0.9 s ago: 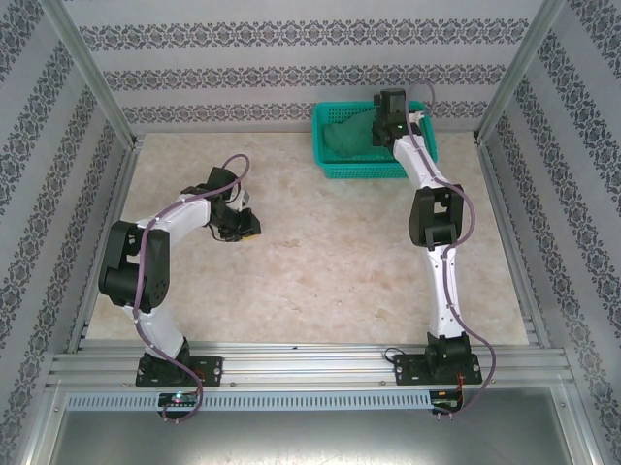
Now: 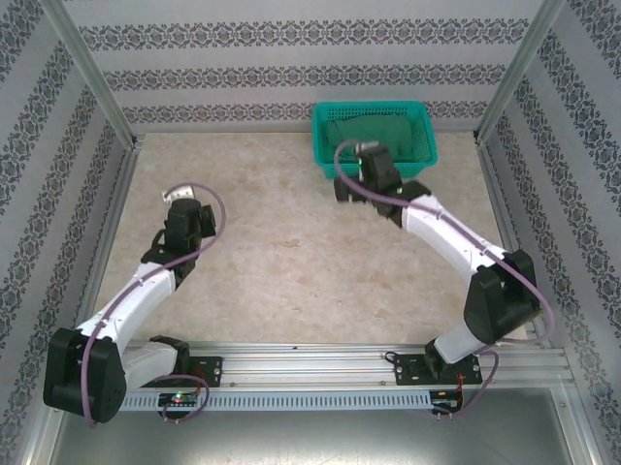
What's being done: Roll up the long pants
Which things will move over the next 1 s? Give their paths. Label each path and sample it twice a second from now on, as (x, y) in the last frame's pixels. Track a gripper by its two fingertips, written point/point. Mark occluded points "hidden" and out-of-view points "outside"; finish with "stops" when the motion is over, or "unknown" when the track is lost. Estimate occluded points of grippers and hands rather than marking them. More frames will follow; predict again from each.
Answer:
robot's left gripper: (186, 212)/(204, 209) (173, 230)/(208, 227) (181, 221)/(215, 220)
robot's right gripper: (343, 183)/(378, 178) (356, 202)/(389, 193) (395, 200)/(430, 197)

